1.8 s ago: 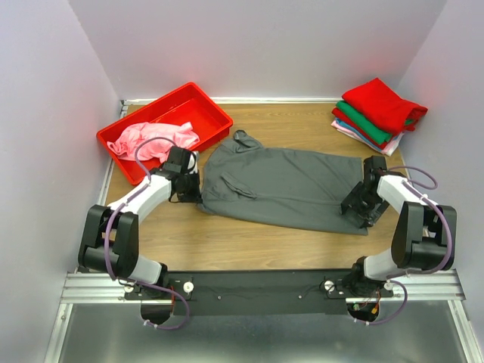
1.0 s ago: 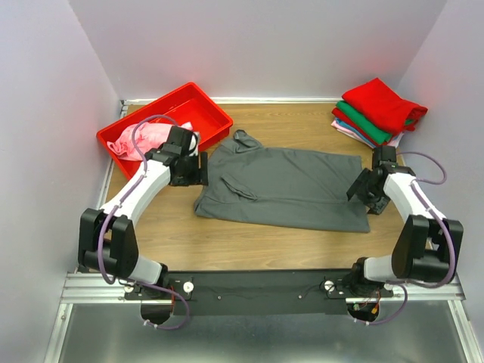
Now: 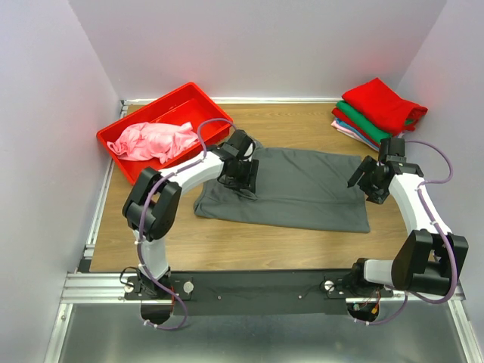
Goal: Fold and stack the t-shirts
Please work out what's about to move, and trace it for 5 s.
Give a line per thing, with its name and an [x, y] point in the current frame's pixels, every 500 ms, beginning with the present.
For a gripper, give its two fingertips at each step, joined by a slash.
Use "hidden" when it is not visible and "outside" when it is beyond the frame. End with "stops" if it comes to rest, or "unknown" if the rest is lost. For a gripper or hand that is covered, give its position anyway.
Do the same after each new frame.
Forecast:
robot's left gripper: [241, 190]/[255, 192] [248, 191]/[253, 191] [258, 182]/[260, 182] [257, 178]/[260, 179] [234, 192]/[243, 193] [240, 184]/[252, 186] [242, 189]/[254, 191] [250, 189]/[261, 191] [258, 185]/[269, 187] [268, 179]/[278, 182] [240, 179]/[254, 181]

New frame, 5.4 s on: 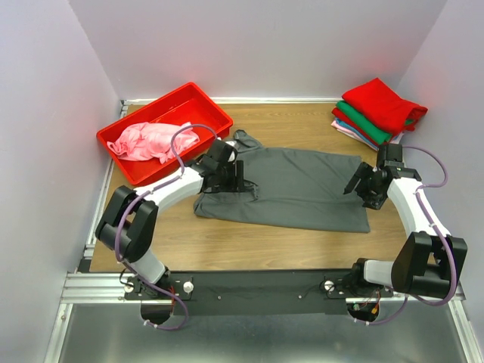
dark grey t-shirt: [281, 187] [281, 187] [281, 187] [281, 187] [281, 187] [282, 196] [284, 208] [284, 208] [284, 208] [284, 216] [284, 223]
robot's left gripper: [229, 190]/[245, 190] [234, 188]/[249, 188] [243, 177]/[258, 177] [245, 166]/[260, 167] [234, 190]/[249, 190] [234, 204]/[249, 203] [232, 220]/[248, 219] [232, 185]/[249, 184] [230, 192]/[247, 192] [226, 202]/[242, 201] [225, 205]/[243, 203]
robot's right gripper: [346, 193]/[363, 204] [346, 192]/[363, 204] [346, 192]/[363, 203] [345, 189]/[362, 200] [337, 192]/[353, 202] [338, 195]/[354, 205] [344, 208]/[361, 221] [346, 178]/[364, 189] [338, 192]/[355, 203] [338, 199]/[355, 211] [341, 203]/[359, 216]

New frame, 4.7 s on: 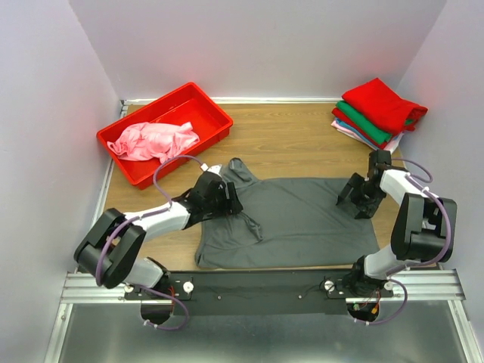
dark grey t-shirt: [284, 221] [284, 224] [284, 226] [284, 226] [284, 226] [284, 226] [284, 226] [284, 226] [284, 226] [283, 220] [283, 208]
robot's left gripper: [226, 209]/[242, 207] [229, 177]/[247, 175] [237, 160]/[255, 161] [238, 167]/[254, 168] [245, 174]/[260, 175] [248, 172]/[263, 174] [227, 157]/[242, 156] [228, 163]/[241, 163] [232, 163]/[239, 162] [239, 157]/[239, 157] [244, 133]/[244, 133]
robot's right gripper: [339, 204]/[355, 217] [348, 181]/[366, 194] [348, 182]/[360, 190] [349, 182]/[360, 188] [350, 183]/[361, 189] [349, 184]/[361, 190] [350, 183]/[361, 190] [350, 184]/[360, 190] [353, 186]/[358, 188] [356, 187]/[356, 187] [357, 174]/[357, 174]

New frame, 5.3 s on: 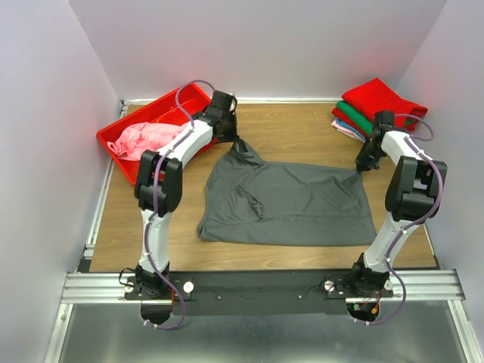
dark grey t-shirt: [283, 200] [285, 205] [286, 209] [286, 213] [286, 215] [286, 215] [286, 215] [286, 215] [287, 216] [288, 215] [292, 212]
robot's left gripper: [236, 140]/[236, 140] [227, 154]/[227, 154] [231, 174]/[231, 174] [229, 189]/[229, 189] [226, 202]/[226, 202] [218, 210]/[239, 206] [242, 171]/[264, 171] [244, 189]/[265, 191] [232, 202]/[253, 205] [223, 206]/[245, 208] [229, 189]/[250, 191]
robot's right gripper: [359, 171]/[359, 171] [363, 177]/[363, 177] [367, 183]/[367, 183] [368, 191]/[368, 191] [369, 192]/[369, 192] [366, 191]/[379, 197] [357, 189]/[369, 195] [349, 199]/[361, 205] [347, 206]/[359, 213] [349, 200]/[361, 207] [344, 197]/[355, 203]

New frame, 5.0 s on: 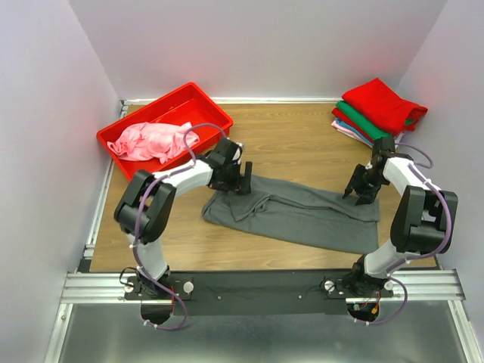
dark grey t-shirt: [292, 212] [300, 202] [300, 200] [299, 199] [305, 195] [305, 189] [303, 188] [302, 188] [302, 188] [297, 186] [287, 180]
robot's left gripper: [229, 189]/[250, 191] [246, 155]/[266, 159] [246, 140]/[268, 142] [241, 174]/[262, 174] [253, 164]/[273, 164] [254, 144]/[273, 144] [253, 137]/[272, 136] [266, 141]/[286, 141] [262, 162]/[281, 162] [261, 152]/[280, 152] [258, 142]/[276, 142]
robot's right gripper: [344, 197]/[355, 203] [343, 205]/[354, 212] [343, 189]/[354, 195] [336, 197]/[347, 203] [333, 204]/[344, 210] [325, 204]/[336, 210] [324, 198]/[336, 204] [322, 211]/[334, 216] [317, 220]/[330, 225] [306, 223]/[318, 228] [286, 218]/[298, 222]

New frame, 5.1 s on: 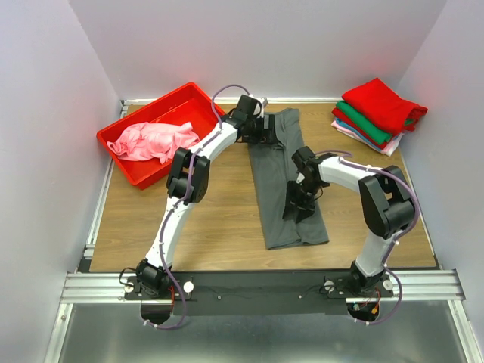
dark grey t-shirt: [286, 179] [282, 177] [280, 175] [280, 175] [280, 175] [280, 175] [280, 175] [280, 175] [279, 173] [278, 164] [278, 158]
robot's left gripper: [258, 142]/[276, 142] [259, 139]/[277, 139] [251, 116]/[270, 118] [236, 195]/[256, 199] [236, 209]/[257, 213] [244, 222]/[261, 226] [248, 237]/[259, 239] [257, 239]/[259, 240] [260, 231]/[260, 231] [265, 207]/[265, 207] [258, 182]/[258, 182]
robot's right gripper: [284, 217]/[296, 221] [273, 214]/[285, 217] [279, 202]/[292, 205] [303, 229]/[316, 233] [310, 236]/[319, 239] [310, 236]/[313, 237] [309, 236]/[312, 237] [309, 236]/[311, 237] [306, 224]/[306, 224] [305, 202]/[305, 202] [304, 183]/[304, 183]

